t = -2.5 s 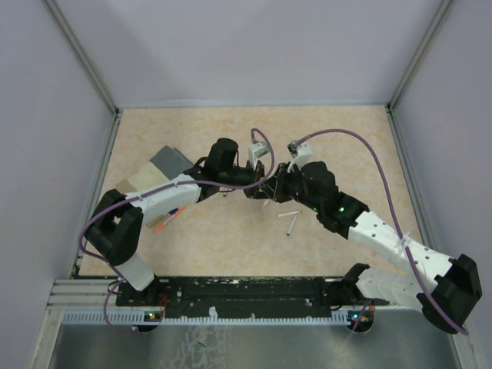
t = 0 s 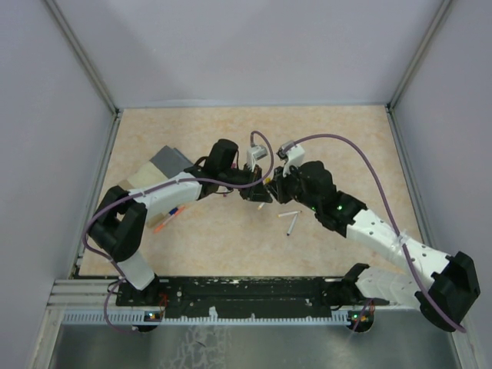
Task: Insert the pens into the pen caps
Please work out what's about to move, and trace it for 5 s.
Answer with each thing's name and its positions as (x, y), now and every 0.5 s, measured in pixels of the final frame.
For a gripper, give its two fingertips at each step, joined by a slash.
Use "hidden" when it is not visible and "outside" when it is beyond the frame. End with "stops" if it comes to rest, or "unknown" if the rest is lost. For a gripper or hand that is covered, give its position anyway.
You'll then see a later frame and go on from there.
yellow pen cap: (267, 181) (288, 167) (296, 163) (296, 163) (293, 164) (293, 165) stops
robot's right gripper: (267, 183)/(269, 182) (285, 169)/(287, 169) (295, 164)/(297, 165) (293, 163)/(294, 164) (291, 165)/(292, 166) (291, 165)/(293, 166) (290, 166)/(292, 167) (289, 170)/(290, 171) (292, 166)/(294, 167) (291, 166)/(293, 167) (289, 168)/(290, 169)

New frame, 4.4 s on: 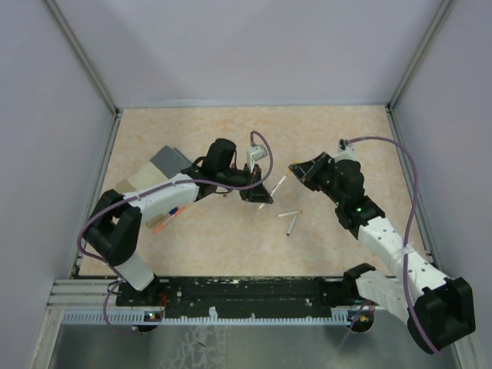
white pen with yellow tip: (273, 191) (273, 191) (273, 192) (273, 191) (274, 187) (275, 184) (275, 183) (275, 183) (275, 183) (275, 177) (276, 172)
yellow pen cap: (293, 167) (292, 167) (290, 169) (289, 169) (287, 168) (286, 166) (286, 166) (286, 167) (285, 167) (283, 161) (284, 156)
robot's left gripper: (272, 200)/(273, 201) (272, 200)/(273, 201) (272, 201)/(272, 201) (272, 200)/(272, 201) (273, 199)/(273, 199) (274, 195)/(274, 196) (276, 189)/(276, 189) (276, 190)/(277, 190) (276, 190)/(277, 191) (278, 180)/(278, 181) (273, 184)/(274, 184)
robot's right gripper: (292, 166)/(293, 166) (289, 168)/(290, 169) (287, 169)/(288, 170) (287, 170)/(288, 170) (285, 174)/(286, 174) (282, 175)/(284, 176) (290, 171)/(299, 175) (289, 158)/(299, 163) (284, 158)/(287, 159) (284, 152)/(286, 152) (274, 157)/(276, 157)

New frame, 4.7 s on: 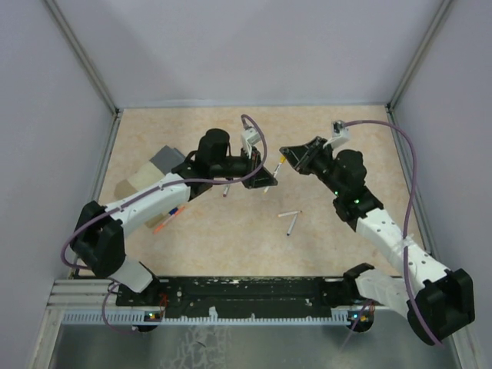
white pen with yellow tip: (274, 175) (277, 170) (272, 172) (261, 179) (251, 186) (238, 179) (238, 179) (239, 182) stops
yellow pen cap: (282, 158) (286, 153) (281, 156) (270, 163) (259, 170) hidden hidden (243, 168) stops
robot's left gripper: (276, 178)/(276, 178) (275, 181)/(275, 182) (277, 161)/(278, 162) (271, 176)/(272, 177) (250, 193)/(251, 193) (236, 185)/(238, 185) (236, 187)/(237, 187) (234, 188)/(238, 189) (230, 171)/(235, 172) (187, 189)/(196, 192) (176, 200)/(184, 205)
robot's right gripper: (281, 151)/(282, 151) (279, 152)/(280, 153) (290, 145)/(296, 146) (300, 166)/(312, 167) (300, 176)/(314, 178) (296, 181)/(309, 183) (294, 185)/(307, 186) (294, 185)/(307, 186) (295, 181)/(309, 181) (285, 181)/(298, 180) (279, 181)/(292, 179)

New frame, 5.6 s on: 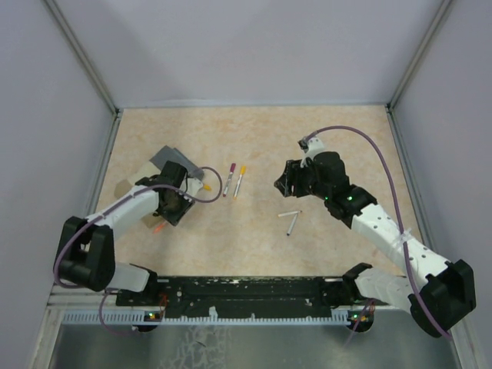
orange pen: (169, 219) (169, 219) (173, 222) (186, 224) (207, 224) (209, 225) (210, 225) (215, 224) (239, 214) (256, 205) (260, 204)
robot's left gripper: (170, 218)/(177, 223) (166, 218)/(173, 223) (172, 223)/(175, 225) (182, 221)/(183, 222) (206, 225)/(206, 225) (207, 227)/(209, 229) (207, 227)/(209, 229) (213, 225)/(214, 226) (240, 212)/(240, 213) (259, 205)/(259, 206) (262, 205)/(263, 206)
robot's right gripper: (275, 183)/(288, 180) (275, 185)/(287, 182) (275, 186)/(287, 183) (276, 185)/(288, 182) (279, 184)/(292, 181) (282, 183)/(295, 180) (284, 183)/(297, 181) (294, 184)/(307, 185) (277, 192)/(287, 196) (264, 190)/(274, 195) (263, 193)/(265, 194)

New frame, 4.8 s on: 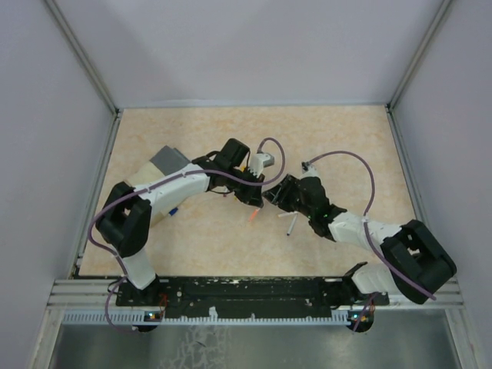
orange pen: (260, 204) (260, 204) (260, 203) (259, 201) (251, 180) (222, 164) (218, 159) (221, 147) (222, 148) (222, 151) (222, 152)
robot's left gripper: (262, 205)/(263, 206) (263, 203)/(265, 205) (262, 203)/(266, 206) (265, 200)/(265, 201) (254, 180)/(255, 180) (220, 157)/(221, 158) (222, 157)/(223, 158) (226, 143)/(227, 144) (227, 148)/(228, 149) stops
robot's right gripper: (263, 193)/(269, 196) (263, 193)/(264, 194) (262, 193)/(263, 193) (261, 188)/(263, 190) (272, 176)/(281, 179) (299, 187)/(310, 189) (310, 213)/(324, 216) (313, 217)/(323, 227) (319, 224)/(328, 237) (315, 230)/(323, 240) (313, 231)/(320, 240)

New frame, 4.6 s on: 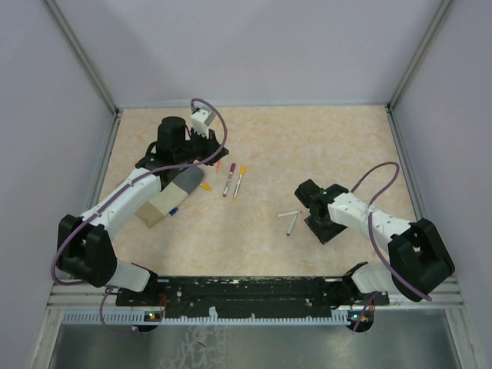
robot's right gripper: (315, 230)/(322, 240) (313, 231)/(319, 240) (314, 233)/(320, 242) (316, 233)/(321, 241) (319, 238)/(321, 241) (322, 232)/(326, 237) (329, 213)/(335, 223) (326, 213)/(331, 223) (327, 216)/(331, 223) (327, 220)/(329, 224) (326, 216)/(327, 218)

